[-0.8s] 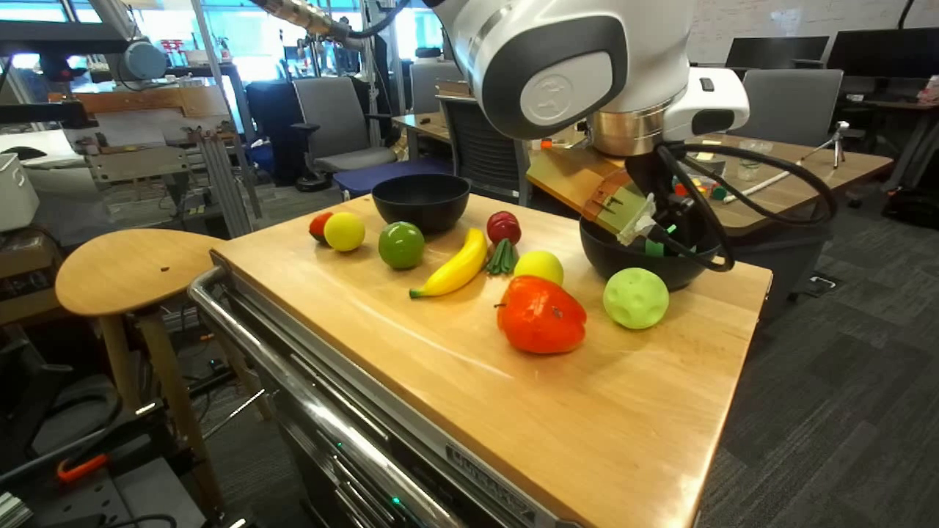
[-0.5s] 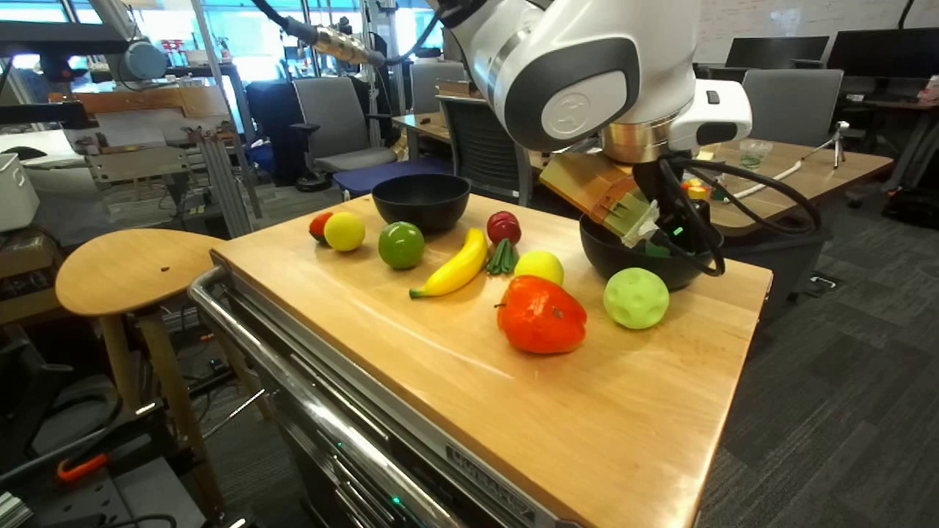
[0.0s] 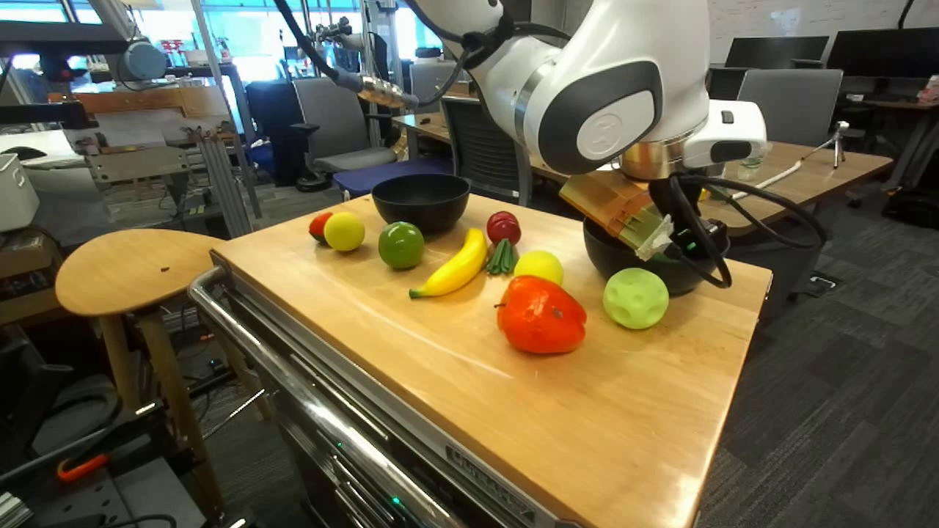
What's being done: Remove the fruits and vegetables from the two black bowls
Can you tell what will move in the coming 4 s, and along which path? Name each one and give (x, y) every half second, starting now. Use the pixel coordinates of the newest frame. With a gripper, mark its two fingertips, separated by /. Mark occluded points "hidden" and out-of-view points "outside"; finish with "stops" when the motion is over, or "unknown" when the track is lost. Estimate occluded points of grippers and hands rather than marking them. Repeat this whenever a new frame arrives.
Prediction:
dark green ball-shaped fruit: (660, 257) (663, 236) (600, 242) (532, 249) (464, 251) (408, 251) (400, 261) (393, 271) (387, 279)
gripper: (691, 273)/(652, 248) (685, 256)/(654, 238) (622, 183)/(588, 170) (554, 233)/(512, 220) (482, 286)/(433, 281) (427, 260)/(382, 265) (403, 285)/(361, 290) (423, 281)/(358, 296) (380, 213)/(311, 234)

